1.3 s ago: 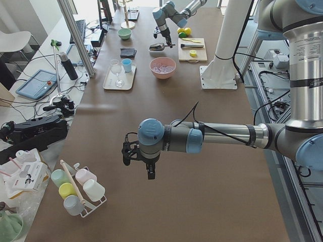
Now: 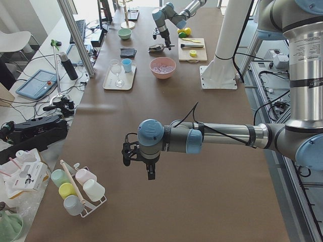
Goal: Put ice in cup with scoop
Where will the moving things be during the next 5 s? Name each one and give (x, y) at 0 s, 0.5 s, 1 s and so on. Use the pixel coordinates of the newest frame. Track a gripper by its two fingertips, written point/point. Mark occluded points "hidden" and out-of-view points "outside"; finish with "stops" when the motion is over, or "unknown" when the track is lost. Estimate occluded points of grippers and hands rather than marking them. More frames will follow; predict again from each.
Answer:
robot's right gripper: (171, 50)/(171, 44) (171, 49)/(171, 44) (166, 42)/(165, 36) (162, 33)/(160, 27) (163, 22)/(161, 16) (166, 10)/(164, 5) (167, 4)/outside stops

